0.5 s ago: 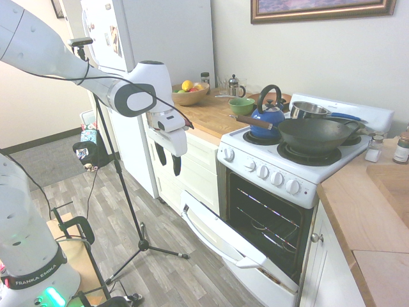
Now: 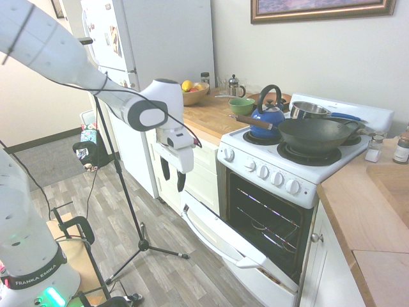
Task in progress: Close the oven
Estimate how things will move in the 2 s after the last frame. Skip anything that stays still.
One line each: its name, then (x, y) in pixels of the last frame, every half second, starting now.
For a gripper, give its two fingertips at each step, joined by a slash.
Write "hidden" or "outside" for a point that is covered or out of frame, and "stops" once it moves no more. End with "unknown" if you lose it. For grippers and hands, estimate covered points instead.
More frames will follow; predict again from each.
white oven door: (235, 245) (235, 245) (242, 241) (249, 238) (253, 235)
gripper: (180, 190)/(169, 179) (199, 225)/(187, 213) (207, 237)/(195, 226) (212, 211)/(198, 203) (222, 187)/(209, 180)

